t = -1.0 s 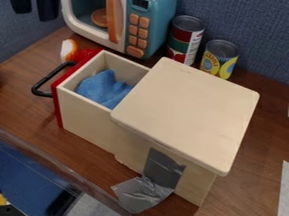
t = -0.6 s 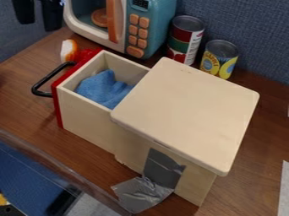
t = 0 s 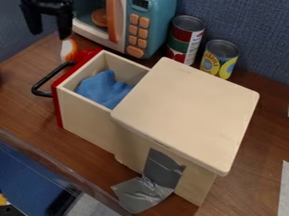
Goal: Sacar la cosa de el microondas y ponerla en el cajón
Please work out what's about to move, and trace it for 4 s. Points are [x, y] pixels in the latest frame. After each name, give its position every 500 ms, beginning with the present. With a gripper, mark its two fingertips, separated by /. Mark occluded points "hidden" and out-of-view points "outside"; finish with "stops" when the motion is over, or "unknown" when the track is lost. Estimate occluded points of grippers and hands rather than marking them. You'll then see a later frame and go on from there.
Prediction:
orange and white toy sushi: [69, 51] [69, 51] [69, 51] [65, 51] [66, 36] [76, 21] [102, 18] [102, 51] [101, 71]
black robot gripper: [37, 34]/[65, 38] [49, 41]/[76, 44] [53, 46]/[81, 49] [56, 52]/[77, 52] [58, 38]/[78, 40] [68, 22]/[91, 26] [93, 17]/[120, 23] [94, 49]/[121, 57] [91, 67]/[119, 74]

